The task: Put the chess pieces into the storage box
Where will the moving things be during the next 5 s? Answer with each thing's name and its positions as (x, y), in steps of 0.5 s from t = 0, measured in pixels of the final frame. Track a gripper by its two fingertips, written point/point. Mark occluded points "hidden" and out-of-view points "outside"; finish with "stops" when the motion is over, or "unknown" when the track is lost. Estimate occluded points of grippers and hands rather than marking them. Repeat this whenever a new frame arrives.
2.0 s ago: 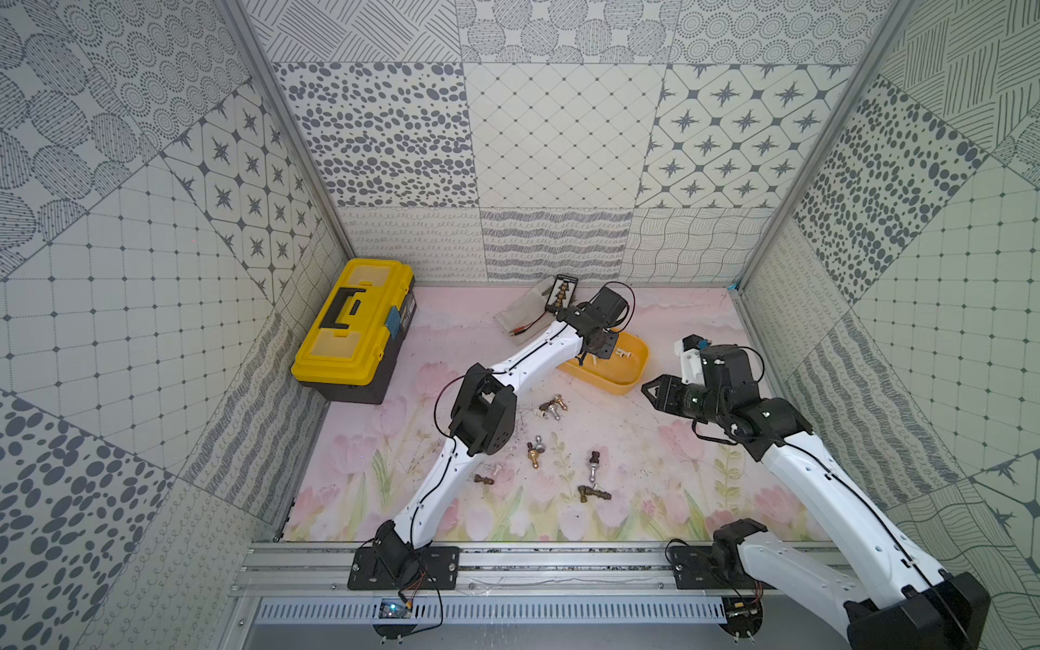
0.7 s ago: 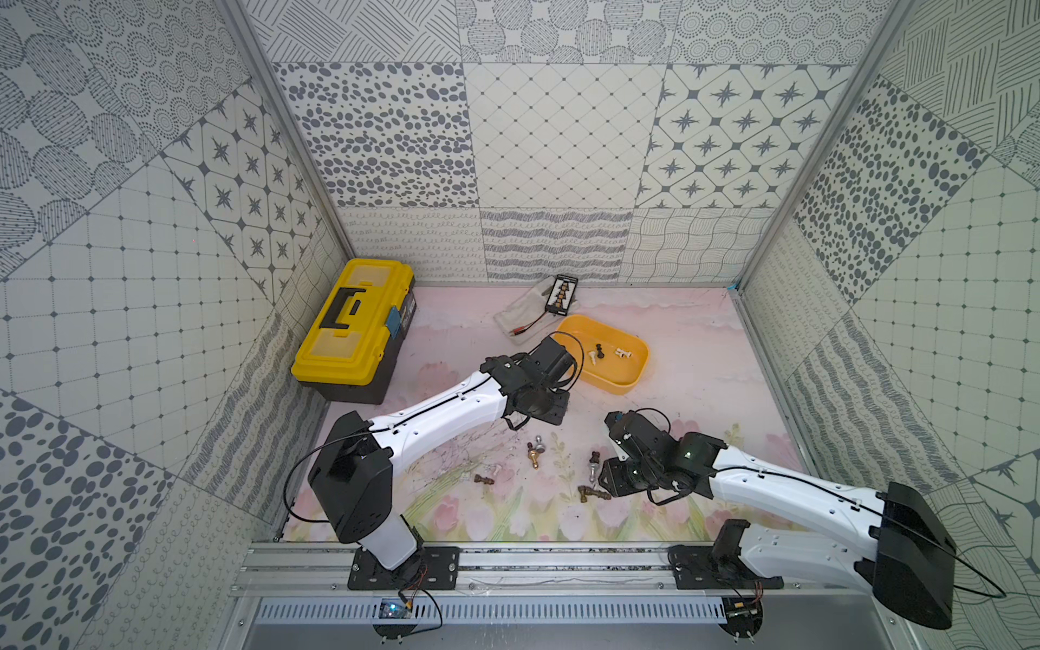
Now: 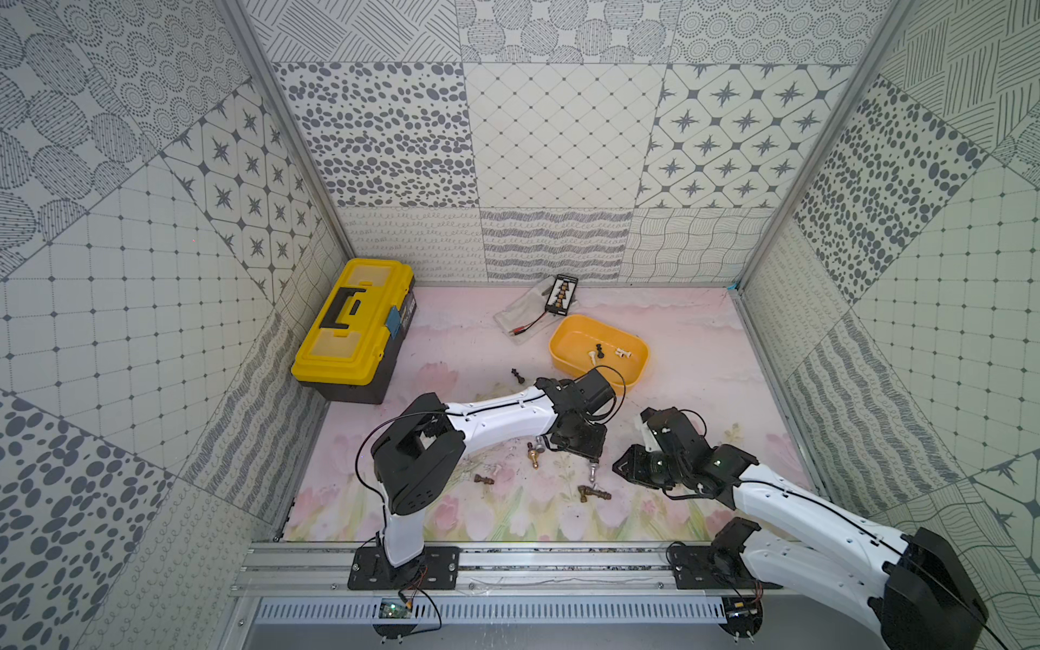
black chess piece: (595, 458) (595, 458) hidden hidden hidden hidden hidden hidden hidden (606, 359) (606, 359)
robot's left gripper: (584, 449)/(600, 455) (591, 456)/(599, 458) (590, 455)/(593, 456) (591, 450)/(594, 450) (591, 426)/(594, 426) (609, 360)/(612, 361) (609, 349)/(612, 350) (605, 350)/(618, 352) (600, 352)/(613, 354) (582, 418)/(596, 421) (587, 442)/(601, 445)
robot's right gripper: (613, 468)/(621, 471) (604, 473)/(612, 476) (595, 470)/(605, 474) (587, 463)/(596, 467) (591, 462)/(601, 465) (590, 457)/(605, 462) (605, 436)/(621, 442) (617, 431)/(633, 438) (612, 447)/(627, 452) (605, 461)/(619, 465) (597, 468)/(609, 472)

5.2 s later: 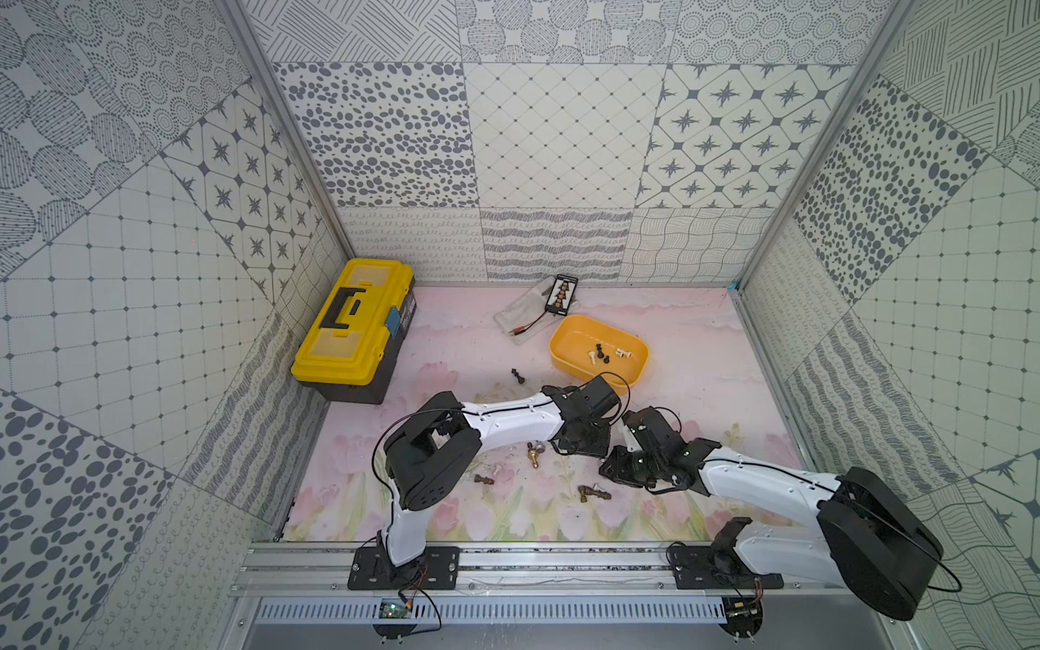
robot's left gripper: (591, 449)/(605, 451) (593, 456)/(606, 457) (597, 454)/(600, 454) (599, 451)/(600, 451) (597, 449)/(602, 450) (591, 450)/(602, 451) (593, 448)/(603, 450) (595, 454)/(605, 455) (598, 453)/(602, 453) (586, 443)/(591, 444) (594, 394)/(599, 394)

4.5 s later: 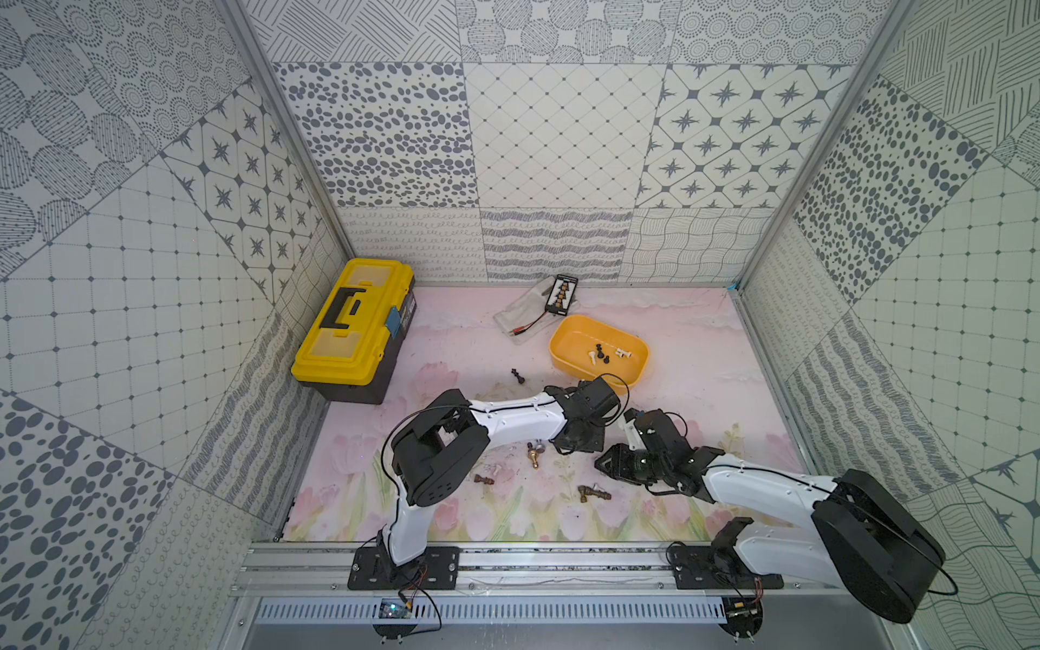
orange storage box: (600, 353) (601, 350) (604, 338) (608, 327) (607, 327) (603, 330) (595, 340) stops
silver chess piece: hidden (609, 463) (616, 467) (624, 477) (625, 493) (616, 506) (616, 507) (622, 507) hidden hidden hidden
robot's left gripper: (586, 443)/(591, 444) (594, 394)/(599, 394) (603, 352)/(607, 352) (610, 337)/(613, 337) (608, 333)/(612, 333) (591, 353)/(603, 354) (593, 355)/(605, 357) (593, 337)/(607, 339) (570, 376)/(586, 380) (552, 392)/(568, 395) (547, 393)/(563, 396)
robot's right gripper: (598, 465)/(608, 469) (611, 462)/(623, 466) (618, 448)/(631, 453) (618, 449)/(630, 455) (619, 451)/(631, 456) (621, 453)/(633, 459) (621, 453)/(633, 458) (621, 486)/(638, 488) (626, 502)/(647, 501) (622, 508)/(639, 506) (623, 507)/(632, 506)

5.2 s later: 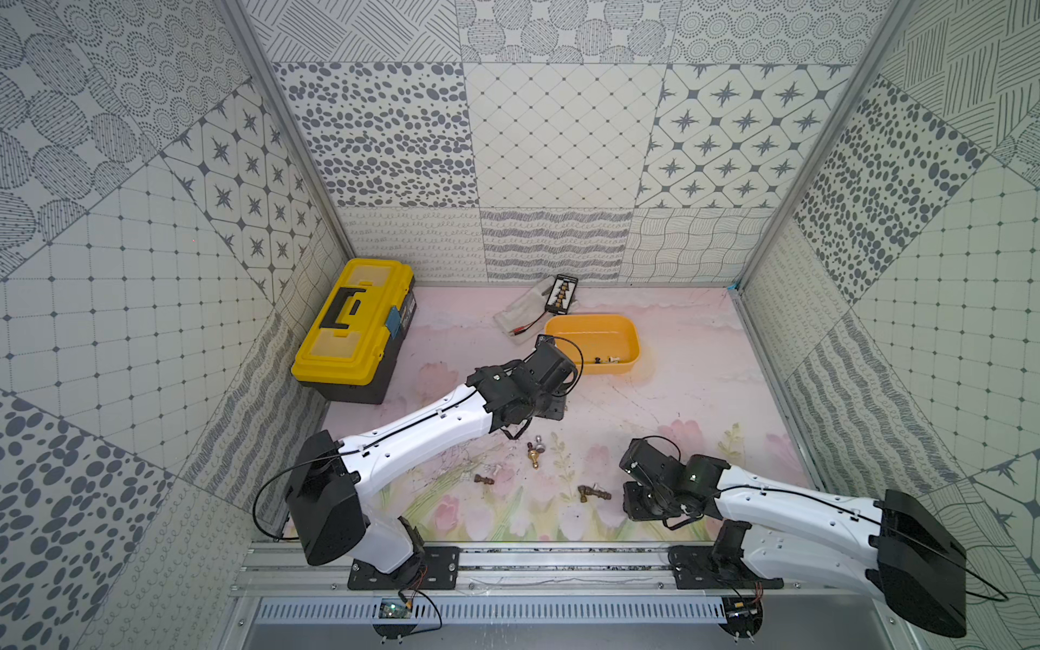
robot's left gripper: (542, 394)/(558, 397) (544, 393)/(560, 396) (529, 394)/(545, 397) (517, 381)/(533, 383) (530, 373)/(545, 376) (544, 393)/(558, 398) (586, 466)/(594, 479) (564, 452)/(575, 462) (515, 447)/(528, 449) (499, 457)/(512, 457) (489, 470)/(501, 470)
robot's right gripper: (626, 507)/(635, 507) (628, 491)/(638, 492) (610, 368)/(618, 370) (569, 327)/(576, 327) (561, 321)/(574, 321) (595, 324)/(611, 325) (634, 372)/(650, 375) (628, 371)/(642, 375) (612, 382)/(625, 385) (589, 398)/(602, 399) (585, 397)/(599, 398)

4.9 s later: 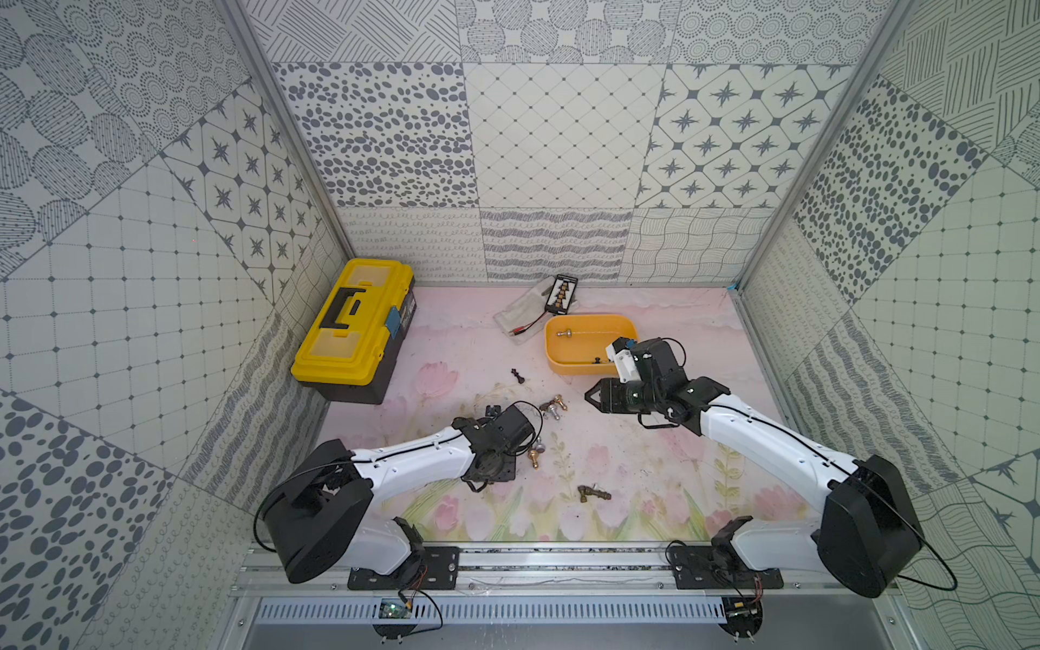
robot's left gripper: (489, 468)/(502, 468) (493, 469)/(500, 470) (499, 460)/(505, 460) (549, 380)/(555, 381) (574, 344)/(579, 345) (577, 342)/(590, 344) (555, 347)/(570, 349) (513, 426)/(528, 428) (465, 482)/(481, 477) (465, 492)/(481, 485) (473, 485)/(489, 478)
robot's right gripper: (585, 397)/(599, 398) (584, 397)/(597, 398) (583, 396)/(596, 397) (604, 375)/(618, 376) (632, 361)/(647, 364) (632, 364)/(646, 367) (594, 416)/(608, 413) (576, 448)/(586, 445) (560, 450)/(570, 448) stops

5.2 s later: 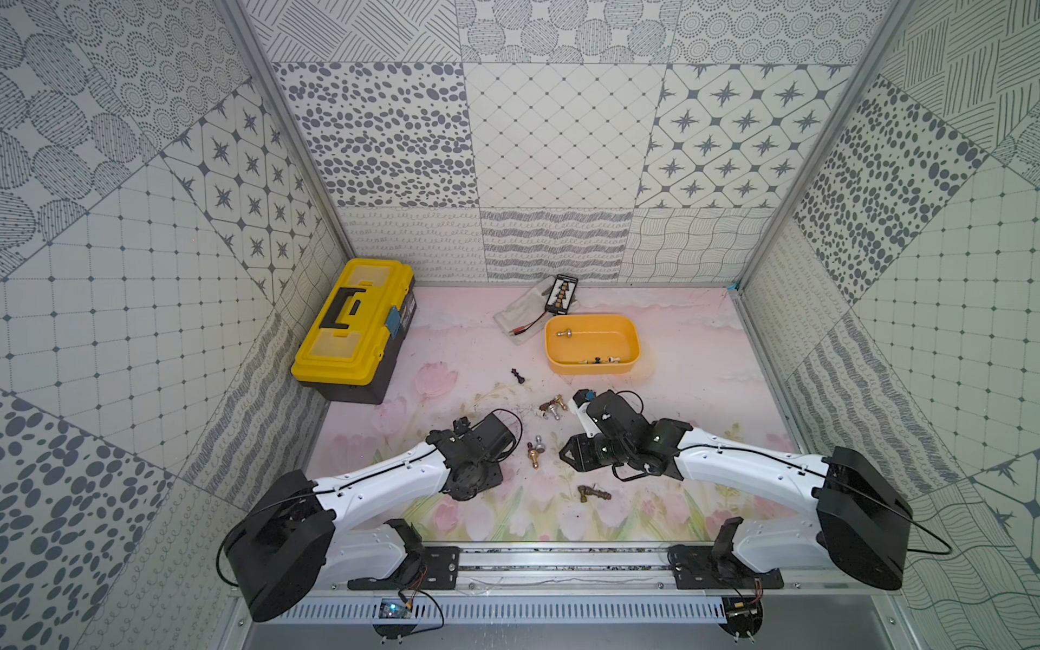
robot's left gripper: (474, 483)/(491, 476) (480, 480)/(489, 478) (500, 453)/(506, 452) (568, 361)/(574, 361) (573, 339)/(585, 339) (567, 335)/(581, 335) (538, 397)/(553, 398) (505, 449)/(520, 449) (506, 460)/(522, 459) (525, 458)/(540, 456) (528, 462)/(540, 460)
robot's right gripper: (560, 456)/(570, 454) (560, 457)/(570, 455) (565, 446)/(576, 444) (618, 395)/(630, 397) (615, 401)/(626, 403) (599, 417)/(612, 416) (591, 442)/(603, 439) (580, 466)/(594, 461) (565, 467)/(577, 463) (542, 447)/(553, 447) (536, 445)/(547, 445)

